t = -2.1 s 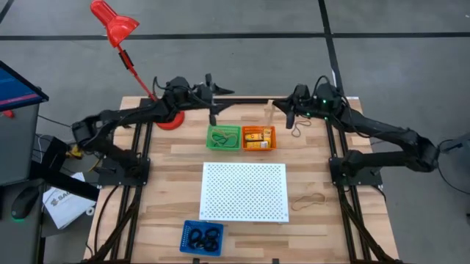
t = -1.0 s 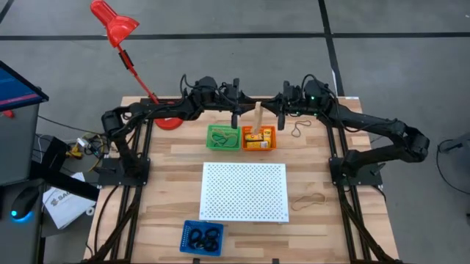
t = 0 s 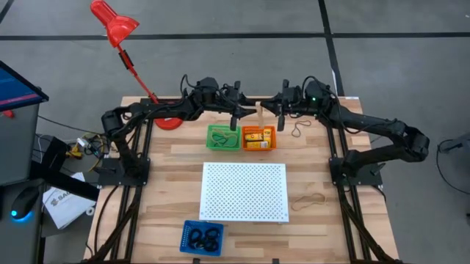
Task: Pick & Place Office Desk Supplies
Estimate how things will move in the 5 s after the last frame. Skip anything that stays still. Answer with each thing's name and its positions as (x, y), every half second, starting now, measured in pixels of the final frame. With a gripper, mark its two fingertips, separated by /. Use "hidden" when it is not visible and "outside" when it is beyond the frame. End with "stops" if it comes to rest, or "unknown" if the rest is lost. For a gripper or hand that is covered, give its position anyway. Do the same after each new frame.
wide tan rubber band: (260, 116) (259, 117) (248, 112) (232, 124) (226, 132) (226, 137) stops
robot's left gripper: (260, 106)/(259, 111) (261, 106)/(261, 110) (248, 107)/(248, 107) (232, 115)/(232, 115) (226, 124)/(226, 124) (225, 127)/(226, 131) (224, 110)/(227, 120) (222, 107)/(224, 116) (222, 108)/(224, 116) (223, 110)/(225, 117) (231, 112)/(232, 122)
robot's right gripper: (258, 102)/(258, 102) (257, 103)/(257, 103) (259, 103)/(260, 98) (261, 103)/(263, 94) (261, 103)/(263, 94) (264, 105)/(266, 96) (284, 116)/(291, 111) (289, 131)/(295, 128) (293, 134)/(298, 131) (286, 134)/(287, 134) (276, 123)/(276, 123)

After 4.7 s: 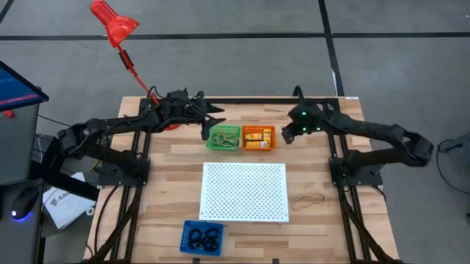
thin dark rubber band: hidden hidden (260, 136) (260, 136) (258, 135) (246, 134) (234, 136) (229, 137) stops
robot's left gripper: (225, 112)/(226, 119) (239, 116)/(239, 126) (257, 122)/(255, 134) (259, 124)/(258, 131) (257, 129)/(257, 129) (244, 124)/(244, 124) (231, 123)/(231, 123) (224, 131)/(224, 131) (220, 120)/(222, 128) (221, 116)/(222, 127) (227, 121)/(227, 131)
robot's right gripper: (282, 128)/(282, 128) (271, 127)/(271, 127) (260, 132)/(260, 132) (260, 129)/(260, 129) (260, 128)/(260, 128) (263, 123)/(262, 116) (264, 123)/(264, 114) (270, 126)/(271, 119) (279, 143)/(282, 137) (299, 179)/(301, 172) (308, 196)/(311, 187)

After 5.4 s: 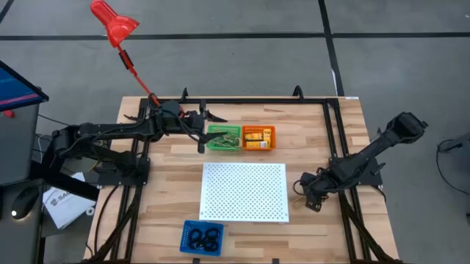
long tan rubber band: (308, 201) (295, 177) (281, 153) (270, 138) (264, 138) (259, 138) (260, 136) (253, 132) (237, 131) (226, 136) (223, 138)
robot's left gripper: (228, 123)/(228, 133) (228, 122)/(228, 132) (227, 113)/(228, 123) (247, 111)/(247, 125) (258, 121)/(255, 134) (258, 120)/(256, 133) (257, 123)/(257, 125) (254, 122)/(254, 122) (242, 121)/(242, 121) (226, 128)/(226, 128) (220, 130)/(221, 131)
robot's right gripper: (309, 200)/(311, 191) (309, 191)/(309, 190) (288, 138)/(288, 138) (262, 127)/(262, 127) (260, 125)/(260, 125) (256, 125)/(256, 125) (255, 126)/(255, 126) (256, 123)/(257, 118) (264, 123)/(265, 111) stops

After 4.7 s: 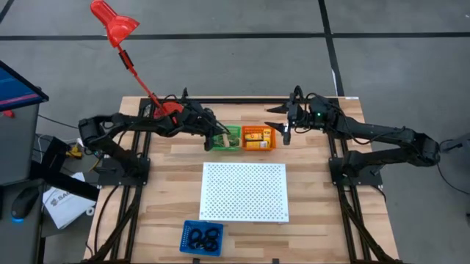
orange basket with glue sticks: (258, 138) (258, 138) (258, 138) (258, 138) (258, 138) (258, 138) (260, 138) (261, 139) (267, 139) (280, 127) (283, 133)
robot's left gripper: (225, 131)/(225, 131) (218, 129)/(220, 133) (209, 115)/(212, 126) (195, 120)/(199, 129) (191, 127)/(193, 133) (191, 121)/(194, 128) stops
robot's right gripper: (264, 122)/(266, 111) (266, 121)/(268, 109) (270, 115)/(274, 105) (273, 115)/(278, 107) (276, 121)/(280, 113) (278, 124)/(282, 117) (273, 131)/(278, 127) (272, 138)/(276, 135) (274, 132)/(274, 132) (286, 112)/(286, 112) (293, 112)/(293, 112)

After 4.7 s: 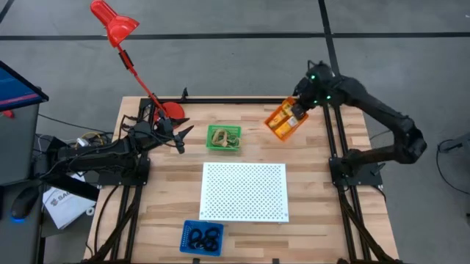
orange basket with glue sticks: (286, 119) (281, 142) (277, 164) (275, 179) stops
robot's left gripper: (190, 119)/(194, 125) (192, 121)/(195, 128) (194, 125)/(196, 132) (196, 131)/(197, 138) (195, 132)/(197, 138) (195, 132)/(197, 138) (196, 131)/(197, 138) (195, 134)/(197, 140) (196, 138)/(197, 145) (198, 145)/(198, 152) (198, 145)/(198, 153)
robot's right gripper: (292, 105)/(292, 105) (289, 129)/(289, 129) (275, 163)/(275, 163) (267, 161)/(267, 161) (270, 163)/(270, 163) (269, 165)/(269, 160) (253, 126)/(255, 120) (239, 122)/(241, 118) (236, 122)/(239, 117) (238, 128)/(240, 124) (239, 128)/(240, 126)

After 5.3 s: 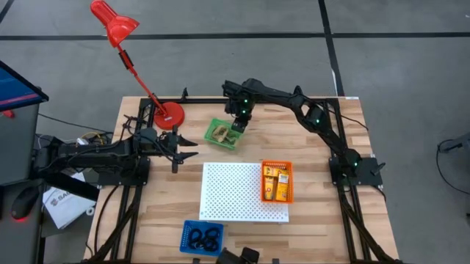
wide tan rubber band: (224, 136) (230, 120) (232, 131) (231, 154) (229, 168) (229, 180) (232, 183) (234, 186) stops
thin dark rubber band: (228, 137) (234, 122) (238, 132) (236, 155) (235, 169) (235, 180) (237, 183) (239, 186) stops
long tan rubber band: (220, 133) (226, 116) (228, 128) (226, 151) (223, 166) (223, 177) (225, 181) (227, 184) stops
green basket: (224, 134) (230, 118) (233, 129) (232, 152) (230, 167) (230, 178) (233, 181) (234, 184) stops
robot's left gripper: (198, 145)/(198, 153) (198, 146)/(198, 153) (198, 147)/(198, 154) (199, 152)/(198, 159) (199, 158)/(198, 165) (198, 161)/(197, 168) (198, 161)/(197, 168) (198, 161)/(197, 168) (198, 161)/(197, 168) (198, 160)/(197, 167) (198, 164)/(196, 171)
robot's right gripper: (240, 127)/(240, 127) (248, 110)/(248, 110) (253, 117)/(253, 117) (250, 149)/(250, 149) (247, 171)/(247, 171) (247, 165)/(247, 165) (249, 168)/(249, 168) (249, 169)/(249, 168) (247, 166)/(246, 162) (241, 165)/(240, 161) (238, 179)/(238, 179)

